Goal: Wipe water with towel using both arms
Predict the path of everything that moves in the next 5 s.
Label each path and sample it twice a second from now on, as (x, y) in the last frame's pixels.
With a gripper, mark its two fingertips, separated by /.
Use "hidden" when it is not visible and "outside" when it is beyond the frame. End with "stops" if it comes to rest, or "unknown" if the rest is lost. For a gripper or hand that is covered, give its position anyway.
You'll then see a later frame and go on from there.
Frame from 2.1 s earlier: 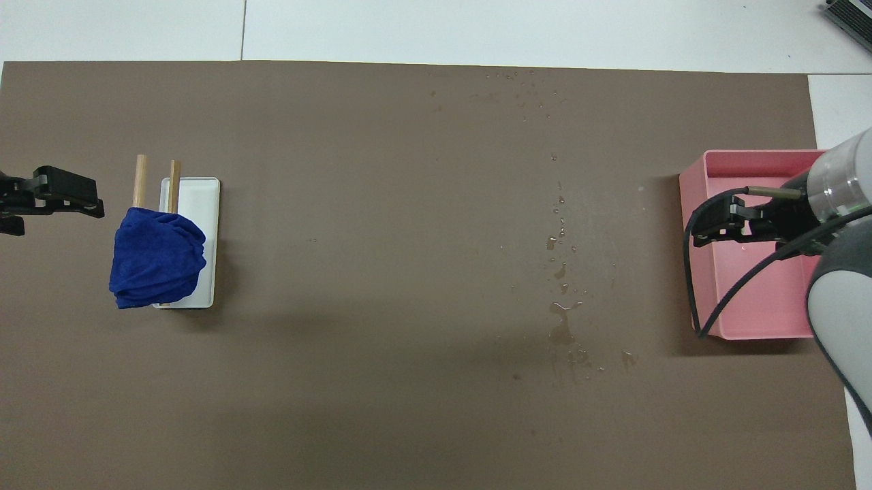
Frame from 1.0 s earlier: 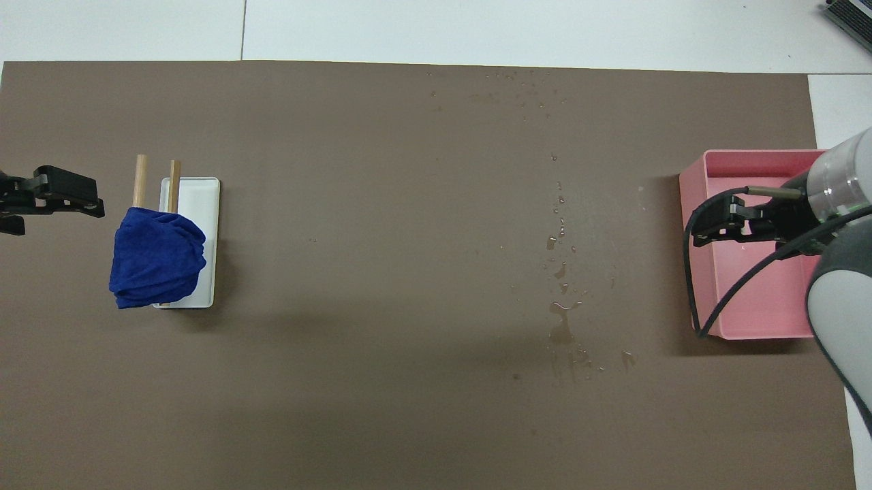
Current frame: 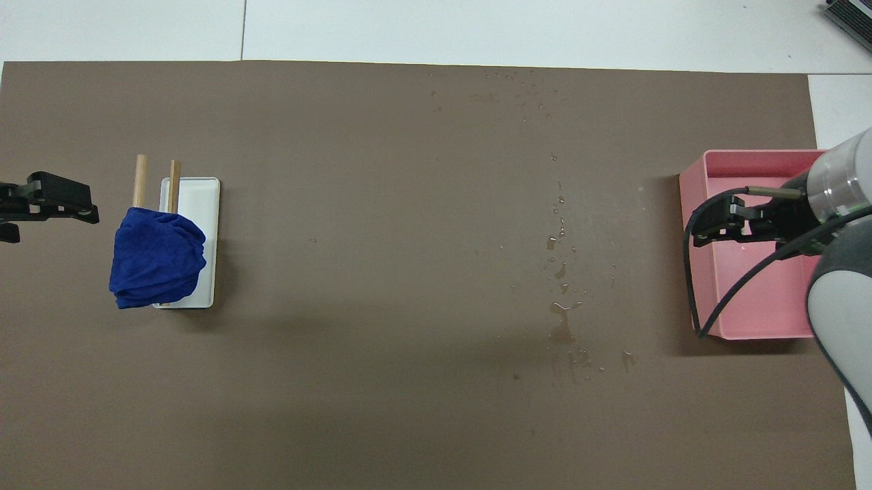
robot's left gripper: (89, 207)/(17, 227) (105, 215)/(42, 237) (147, 226)/(91, 244) (156, 233)/(115, 247) (144, 235)/(122, 244) (95, 224)/(94, 224) (73, 230)/(72, 230) (103, 214)/(84, 224) (143, 216)/(86, 239) (157, 231)/(105, 247) (143, 239)/(123, 245)

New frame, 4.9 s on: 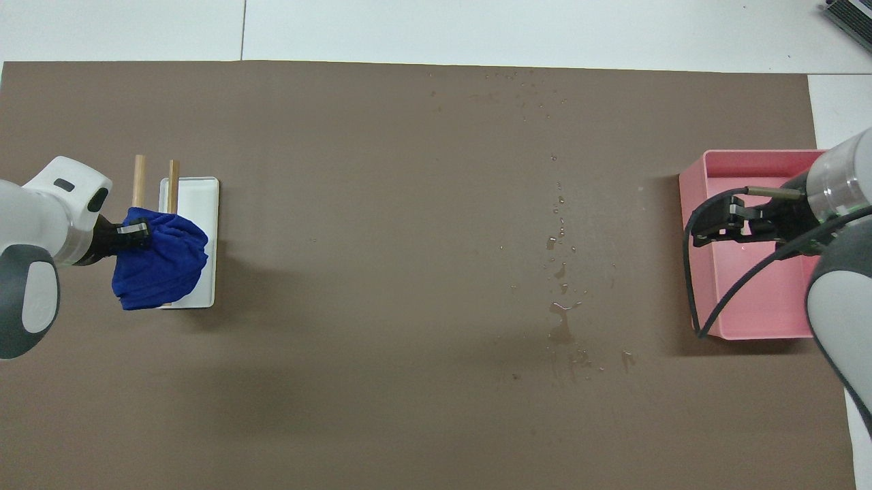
blue towel: (159, 259) (158, 259) (158, 259) (158, 259) (158, 259) (158, 259) (152, 257) (142, 250) (146, 232) (207, 218) (263, 198)
robot's left gripper: (143, 238)/(123, 245) (115, 232)/(115, 233) (111, 219)/(103, 221) (152, 203)/(98, 221) (169, 225)/(116, 242) (155, 230)/(126, 239) (144, 230)/(121, 236) (122, 218)/(106, 223) (130, 196)/(114, 207) (185, 187)/(174, 202) (250, 164)/(246, 183)

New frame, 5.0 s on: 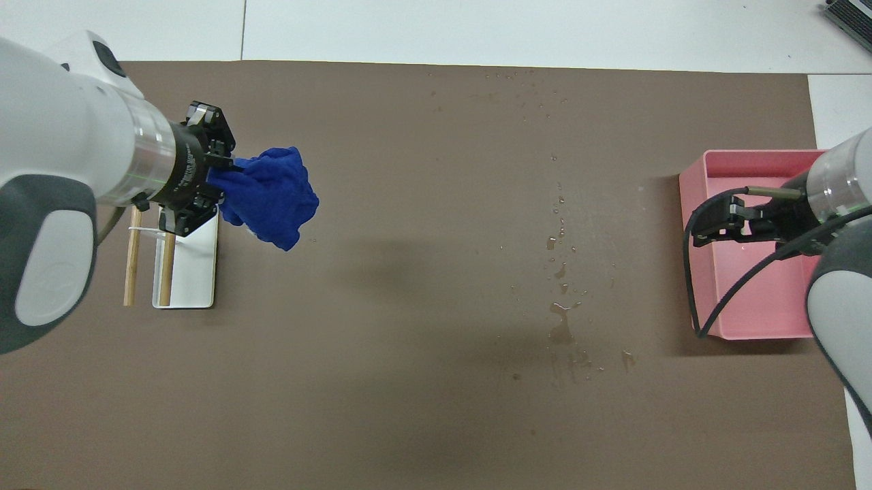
blue towel: (267, 196) (329, 176) (478, 192) (506, 202) (515, 203) (526, 195) (539, 182) (552, 163) (567, 135) (560, 155) (561, 173)
robot's left gripper: (257, 162)/(254, 182) (359, 149)/(362, 170) (454, 177)/(459, 198) (522, 211)/(527, 233) (516, 205)/(521, 226) (519, 202)/(524, 222) (509, 178)/(521, 257) (342, 180)/(351, 255) (176, 127)/(208, 199) (97, 114)/(141, 183) (96, 114)/(140, 183)
robot's right gripper: (775, 250)/(699, 238) (744, 245)/(677, 220) (615, 231)/(587, 167) (526, 222)/(512, 155) (513, 197)/(510, 175) (525, 182)/(524, 174) (559, 162)/(558, 155) (579, 117)/(579, 110) (579, 97)/(578, 92) (565, 138)/(564, 134) (562, 186)/(560, 183)

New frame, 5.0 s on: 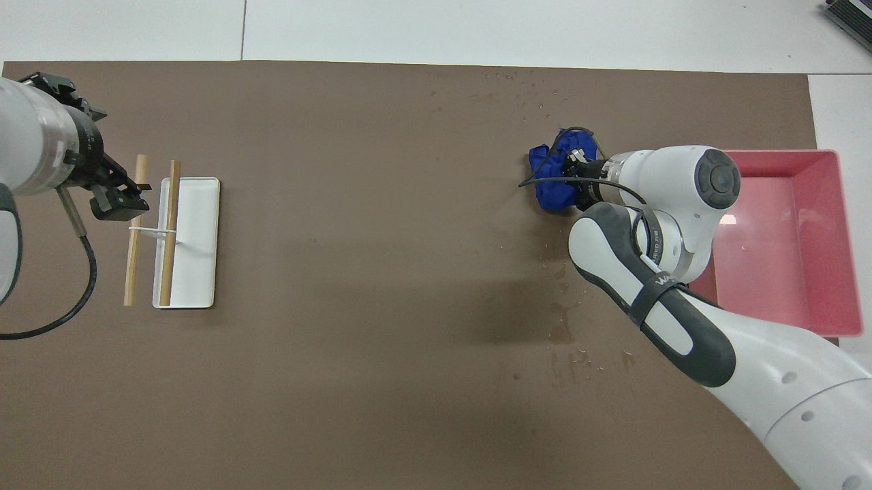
blue towel: (561, 170) (553, 214) (557, 282) (563, 338) (577, 342) (616, 317) (710, 282) (791, 262) (802, 264) (770, 276) (762, 279)
robot's left gripper: (96, 114)/(140, 183) (96, 114)/(140, 183) (96, 114)/(140, 183) (96, 114)/(140, 183) (96, 114)/(140, 183) (96, 114)/(140, 183) (96, 114)/(140, 183) (105, 112)/(148, 181) (95, 108)/(118, 183) (64, 132)/(48, 205) (63, 167)/(6, 220)
robot's right gripper: (562, 183)/(560, 179) (550, 242)/(548, 239) (555, 318)/(551, 314) (571, 362)/(567, 359) (598, 361)/(593, 359) (628, 313)/(623, 311) (733, 264)/(728, 261) (836, 242)/(830, 241) (806, 256)/(801, 256) (772, 274)/(767, 274) (773, 278)/(744, 273)

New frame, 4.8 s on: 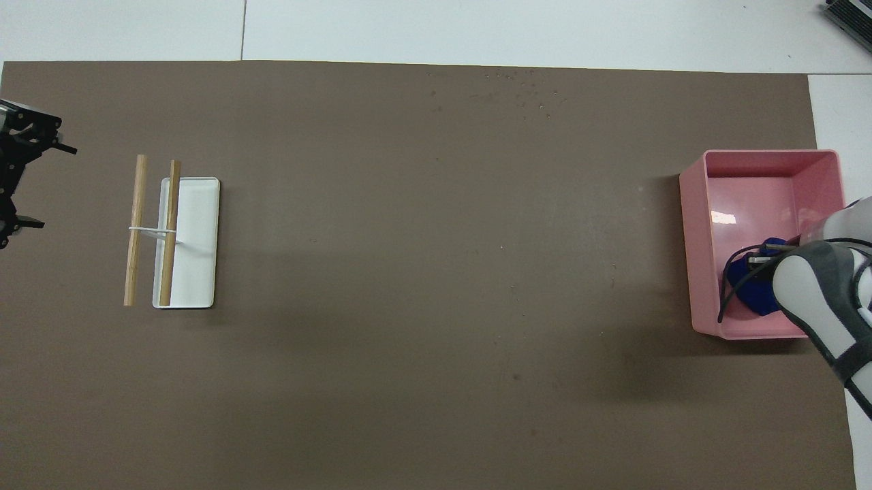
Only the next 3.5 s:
robot's left gripper: (63, 151)/(26, 217) (37, 189)/outside (32, 211)/outside (29, 233)/outside (54, 241)/outside (94, 239)/(15, 246) (99, 241)/(21, 245) (104, 246)/(27, 247)
robot's right gripper: (755, 278)/(746, 277) (797, 266)/(745, 258) (728, 266)/(668, 254) (745, 225)/(678, 209) (795, 210)/(722, 190) (814, 231)/(738, 213) (814, 250)/(737, 235) (815, 251)/(740, 235)

